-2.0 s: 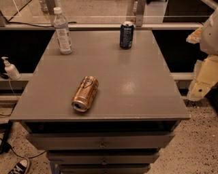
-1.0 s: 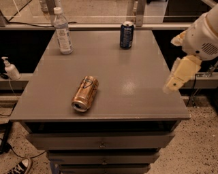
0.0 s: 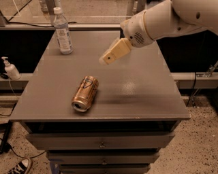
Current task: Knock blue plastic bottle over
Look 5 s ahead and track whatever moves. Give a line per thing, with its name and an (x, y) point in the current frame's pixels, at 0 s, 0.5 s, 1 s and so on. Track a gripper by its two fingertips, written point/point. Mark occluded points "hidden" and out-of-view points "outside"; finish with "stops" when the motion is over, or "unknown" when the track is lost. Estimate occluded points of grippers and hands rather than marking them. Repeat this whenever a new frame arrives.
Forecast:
clear plastic bottle with white cap: (63, 32) (63, 32) (63, 32) (63, 32) (63, 32) (63, 32) (63, 32) (62, 33) (65, 33) (78, 27) (90, 23)
robot gripper: (102, 62)/(121, 24) (96, 60)/(116, 24) (91, 59)/(111, 24) (79, 54)/(99, 22) (67, 48)/(87, 20) (56, 44)/(76, 19) (48, 41)/(67, 19) (49, 37)/(62, 23) (54, 35)/(62, 27) (68, 30)/(76, 21) (79, 26)/(87, 17)

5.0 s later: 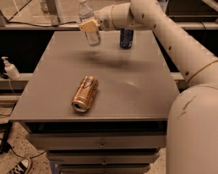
clear plastic bottle with white cap: (90, 23) (91, 27) (91, 36) (91, 45) (93, 49) (93, 52) (92, 55) (86, 69) (86, 71) stops
robot gripper: (79, 26)/(87, 17) (83, 34)/(87, 22) (86, 44)/(87, 31) (88, 54)/(88, 40) (90, 58)/(90, 44) (91, 62)/(91, 46) (90, 66)/(89, 46) (93, 69)/(87, 40) (94, 68)/(92, 38) (97, 65)/(101, 34) (104, 60)/(116, 31)

